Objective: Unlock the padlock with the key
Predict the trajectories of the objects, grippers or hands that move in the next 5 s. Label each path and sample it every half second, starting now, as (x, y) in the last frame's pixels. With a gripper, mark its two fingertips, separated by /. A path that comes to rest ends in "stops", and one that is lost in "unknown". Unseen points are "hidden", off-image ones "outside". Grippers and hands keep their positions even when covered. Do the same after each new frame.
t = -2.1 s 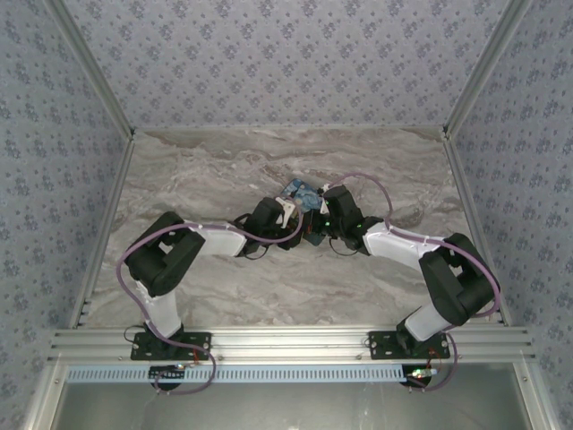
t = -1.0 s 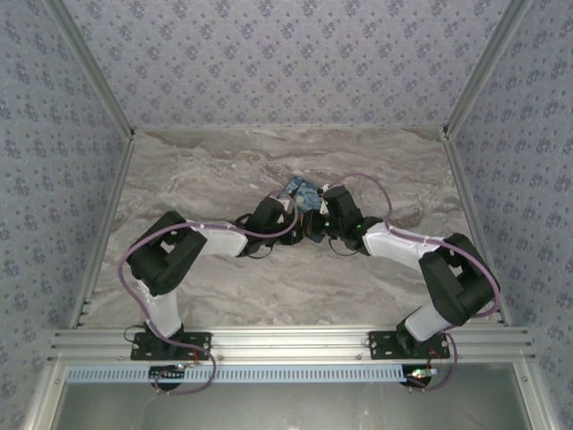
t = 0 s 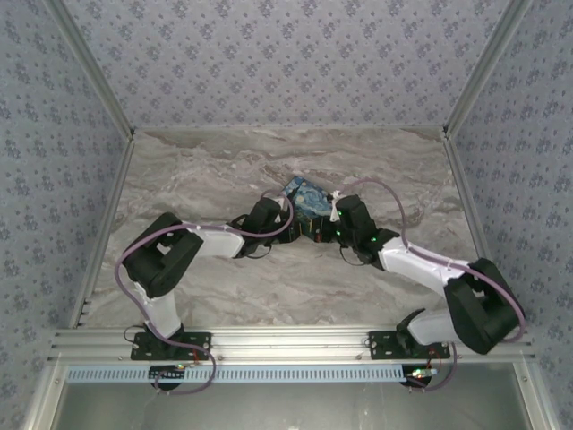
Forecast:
small blue padlock: (302, 230) (302, 230) (302, 230) (303, 230) (303, 229) (303, 228) (303, 228) (304, 227) (304, 225) (303, 221) (302, 219)
robot's left gripper: (292, 230)/(298, 229) (292, 230)/(297, 229) (295, 232)/(300, 230) (296, 232)/(301, 230) (298, 231)/(302, 228) (298, 231)/(302, 228) (299, 231)/(303, 228) (299, 230)/(303, 226) (300, 228)/(303, 225) (299, 226)/(302, 222) (297, 220)/(301, 216)
robot's right gripper: (312, 224)/(312, 224) (320, 246)/(321, 246) (316, 247)/(316, 246) (314, 244)/(314, 244) (312, 244)/(313, 244) (310, 239)/(310, 239) (311, 238)/(311, 238) (312, 236)/(313, 236) (311, 234)/(311, 234) (309, 230)/(309, 230) (305, 222)/(305, 222)

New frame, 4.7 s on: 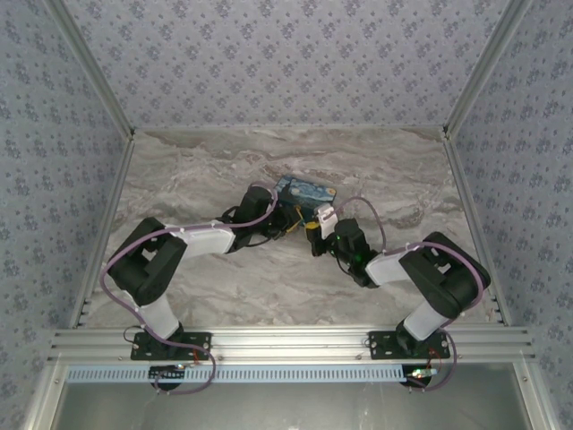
blue Starry Night tin box: (304, 201) (302, 198) (300, 201) (296, 208) stops
small blue padlock: (302, 219) (302, 218) (298, 224) (291, 234) stops
robot's left gripper: (298, 222)/(301, 219) (297, 222)/(302, 216) (284, 228)/(297, 216) (268, 234)/(276, 222) (273, 235)/(278, 224) (283, 238)/(286, 230) (287, 238)/(288, 232) stops
robot's right gripper: (307, 226)/(307, 225) (304, 221)/(305, 221) (304, 229)/(304, 229) (296, 241)/(296, 241) (293, 240)/(293, 240) (293, 240)/(293, 240) (292, 239)/(292, 240) (292, 238)/(296, 240) (303, 234)/(319, 237) (311, 230)/(340, 222) (300, 254)/(322, 225)

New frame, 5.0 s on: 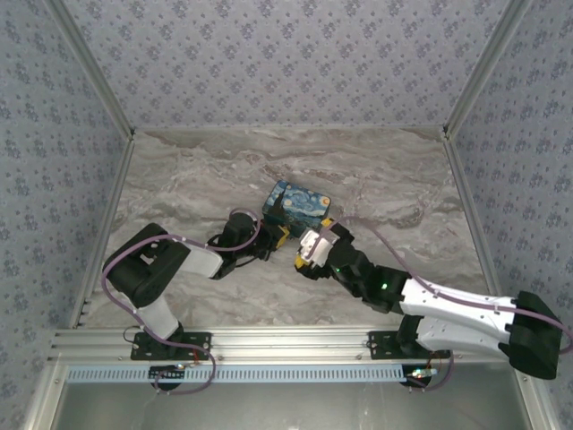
robot's left gripper: (286, 234)/(286, 234) (286, 234)/(286, 234) (286, 234)/(286, 234) (287, 233)/(287, 233) (287, 233)/(287, 233) (287, 233)/(287, 232) (286, 232)/(286, 232) (287, 231)/(287, 231) (285, 237)/(288, 226) (261, 213)/(266, 196) (254, 182)/(261, 164)
robot's right gripper: (300, 254)/(322, 225) (299, 257)/(306, 228) (293, 249)/(300, 225) (293, 245)/(298, 229) (294, 243)/(298, 233) (292, 238)/(294, 233) (293, 236)/(293, 236) (293, 236)/(293, 235) (292, 239)/(292, 238) (291, 240)/(292, 239) (298, 243)/(298, 243)

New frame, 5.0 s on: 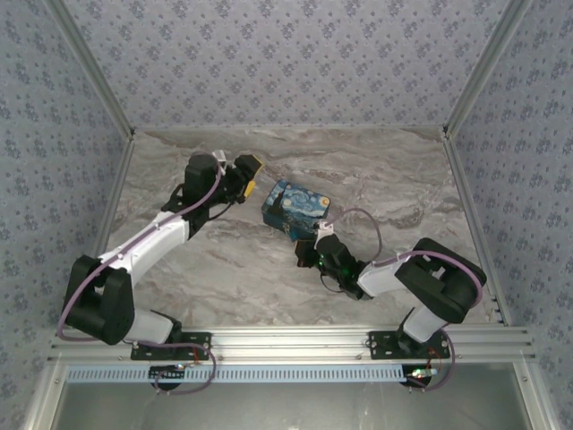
small silver key: hidden (297, 248) (287, 252) (287, 252) (284, 248) (285, 236) (288, 236) (288, 235) (286, 233) stops
robot's left gripper: (254, 182)/(261, 164) (249, 184)/(258, 166) (249, 187)/(261, 171) (259, 200)/(272, 187) (263, 208)/(276, 196) (266, 208)/(278, 196) (268, 215)/(281, 204) (263, 210)/(276, 197) (264, 213)/(276, 202) stops
robot's right gripper: (298, 243)/(298, 243) (299, 250)/(299, 250) (302, 248)/(312, 256) (302, 236)/(322, 242) (299, 226)/(317, 234) (307, 210)/(323, 219) (313, 228)/(331, 232) (292, 231)/(307, 232) (288, 226)/(303, 227) (291, 223)/(301, 224) (293, 224)/(300, 224)

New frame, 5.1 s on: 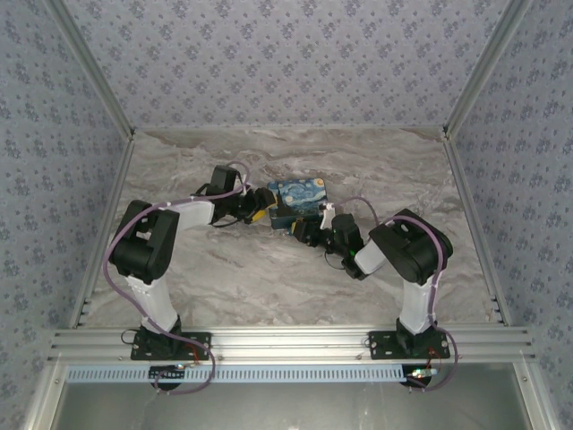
small blue padlock: (292, 228) (292, 229) (291, 229) (291, 229) (296, 229) (305, 226) (313, 227) (329, 247) (331, 276) stops
small silver key: (282, 232) (282, 232) (282, 232) (283, 232) (289, 231) (298, 230) (306, 231) (323, 253) (326, 282) (325, 289) (328, 286)
robot's left gripper: (265, 213)/(276, 203) (266, 212)/(276, 203) (266, 211)/(276, 202) (266, 211)/(275, 202) (266, 212)/(275, 203) (264, 213)/(274, 203) (244, 195)/(257, 185) (207, 184)/(227, 175) (194, 192)/(216, 183) (196, 194)/(218, 185) (194, 188)/(217, 181)
robot's right gripper: (293, 225)/(300, 225) (291, 226)/(298, 226) (296, 226)/(297, 226) (297, 225)/(297, 225) (303, 225)/(303, 225) (312, 223)/(312, 223) (320, 225)/(320, 225) (334, 244)/(335, 244) (336, 273)/(336, 273) (332, 275)/(332, 275) (334, 264)/(342, 265)

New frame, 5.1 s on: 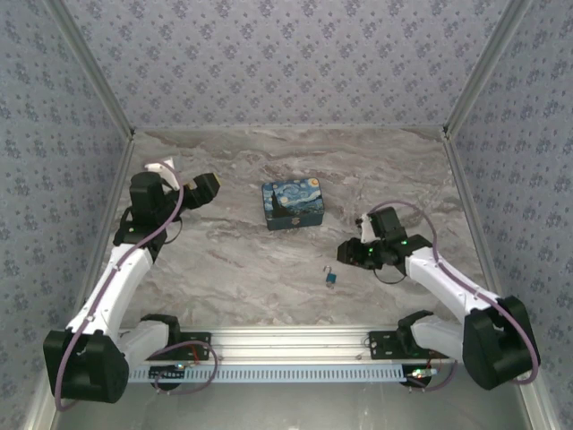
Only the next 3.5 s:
robot's left gripper: (191, 185)/(215, 177) (161, 176)/(191, 170) (154, 188)/(186, 181) (157, 207)/(189, 200) (161, 208)/(193, 203) (163, 208)/(194, 206) (159, 205)/(189, 201) (160, 205)/(190, 202)
robot's right gripper: (338, 256)/(347, 259) (372, 222)/(395, 225) (388, 221)/(421, 227) (382, 217)/(413, 219) (383, 206)/(413, 207) stops

